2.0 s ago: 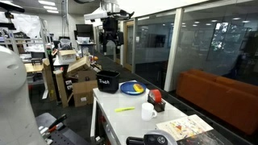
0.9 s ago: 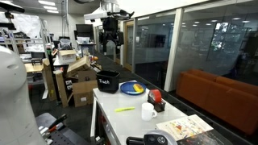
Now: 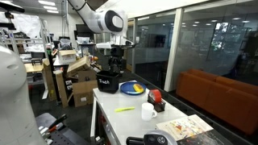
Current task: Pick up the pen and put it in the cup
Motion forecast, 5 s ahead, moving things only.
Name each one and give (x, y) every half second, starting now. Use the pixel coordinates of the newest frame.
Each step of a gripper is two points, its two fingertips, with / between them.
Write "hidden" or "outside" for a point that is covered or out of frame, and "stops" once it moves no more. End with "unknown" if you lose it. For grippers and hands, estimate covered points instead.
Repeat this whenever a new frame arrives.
gripper: (121, 77)/(112, 74) (120, 91)/(113, 87) (119, 98)/(115, 92) (120, 103)/(118, 97) (121, 104)/(120, 98) (121, 104)/(120, 97) (122, 106)/(121, 99) (126, 113)/(124, 105) (126, 113)/(125, 106) (126, 110)/(125, 106) (125, 108)/(125, 107)

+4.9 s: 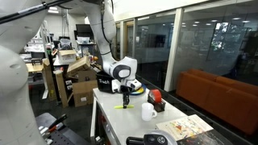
yellow highlighter pen: (124, 107) (124, 106) (127, 103) (132, 99) (137, 96) (139, 95) (141, 94) (141, 95) (143, 95) (146, 95) (151, 94)
gripper: (125, 108)/(125, 106) (125, 107)/(125, 106) (128, 104)/(128, 103) (133, 99)/(133, 98) (138, 96)/(138, 95) (143, 95)/(143, 94) (142, 94)/(143, 93) (141, 96)/(141, 95) (143, 96)/(143, 95) (146, 96)/(146, 95) (151, 96)/(151, 95)

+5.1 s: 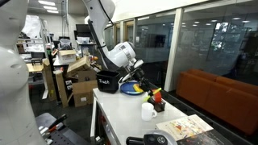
yellow highlighter pen: (152, 94) (153, 96) (154, 98) (154, 101) (153, 103) (151, 107) stops
gripper: (152, 95)/(152, 95) (153, 96)/(154, 95) (155, 99)/(155, 99) (154, 102)/(154, 102) (152, 105)/(152, 104) (150, 106)/(150, 105) (149, 107)/(150, 103) (151, 104)/(151, 98) (147, 102)/(146, 96) (143, 99)/(142, 92) (138, 94)/(134, 88)

